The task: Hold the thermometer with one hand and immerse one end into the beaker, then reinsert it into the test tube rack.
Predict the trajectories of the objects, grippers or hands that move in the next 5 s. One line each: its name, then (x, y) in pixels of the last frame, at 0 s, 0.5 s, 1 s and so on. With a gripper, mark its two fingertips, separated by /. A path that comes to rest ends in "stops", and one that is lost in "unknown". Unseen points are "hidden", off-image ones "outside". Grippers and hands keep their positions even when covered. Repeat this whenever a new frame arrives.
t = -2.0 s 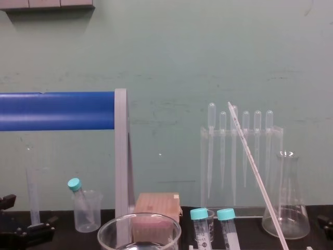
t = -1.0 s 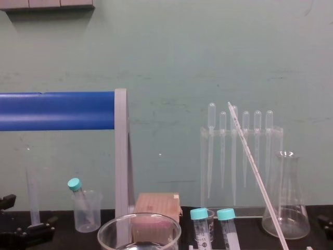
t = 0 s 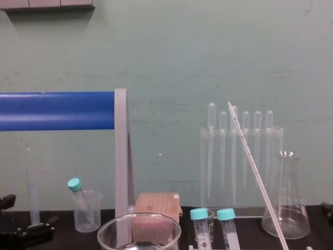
glass thermometer with red bulb: (265, 194) (265, 194) (265, 194) (265, 194) (265, 194) (265, 194) (265, 194) (265, 194) (265, 194) (266, 194) (268, 185)
right black gripper: (323, 207)/(332, 202) (316, 116)/(332, 114) (269, 80)/(308, 78) (240, 100)/(283, 97) (222, 128)/(263, 124) (220, 144)/(260, 141) (218, 148)/(258, 145) (217, 149)/(257, 146) (221, 149)/(251, 146) (231, 149)/(243, 147) (236, 135)/(241, 135)

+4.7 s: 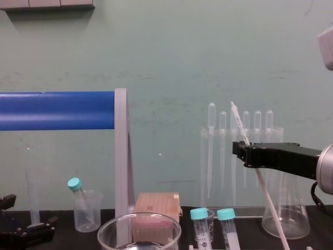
glass thermometer with red bulb: (267, 194) (268, 178) (269, 162) (263, 111) (238, 63) (197, 58) (163, 79) (138, 118) (130, 146) (130, 160) (132, 164)
right black gripper: (235, 148)/(239, 147) (238, 127)/(242, 126) (241, 105)/(245, 105) (243, 50)/(248, 51) (224, 4)/(229, 4) (182, 0)/(187, 0) (145, 13)/(150, 14) (115, 47)/(119, 48) (104, 79)/(109, 79) (104, 95)/(109, 95) (108, 101)/(113, 100)

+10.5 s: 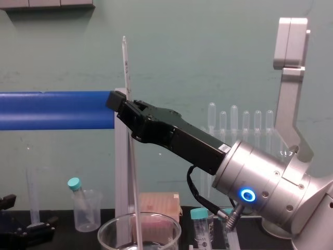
glass thermometer with red bulb: (133, 162) (133, 162) (133, 162) (133, 160) (140, 115) (173, 48) (243, 22) (301, 55) (318, 96) (314, 113) (310, 128)
right black gripper: (109, 98)/(114, 98) (109, 98)/(114, 98) (109, 98)/(114, 98) (108, 96)/(113, 96) (119, 47)/(124, 47) (130, 0)/(135, 0) outside outside (309, 14)/(313, 14) (302, 36)/(306, 36) (295, 57)/(300, 57)

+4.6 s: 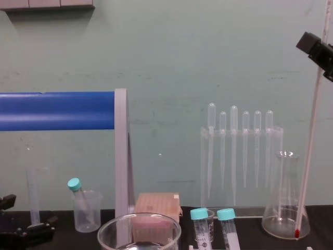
glass thermometer with red bulb: (314, 116) (309, 131) (303, 146) (300, 161) (299, 176) (298, 182) (298, 183) (299, 184) (299, 184) (298, 186) (289, 191)
right black gripper: (301, 40)/(305, 40) (294, 61)/(299, 61) (287, 80)/(291, 80) (281, 98)/(285, 98) (278, 115)/(283, 115) (277, 124)/(282, 124) (277, 124)/(282, 124) (277, 124)/(283, 124) (271, 123)/(286, 124) (265, 122)/(290, 123) (263, 122)/(292, 123)

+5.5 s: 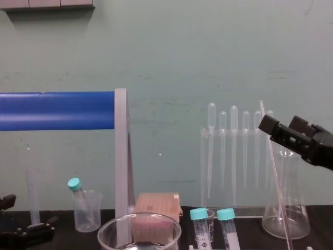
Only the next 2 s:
right black gripper: (262, 122)/(293, 122) (322, 102)/(332, 104) outside outside outside

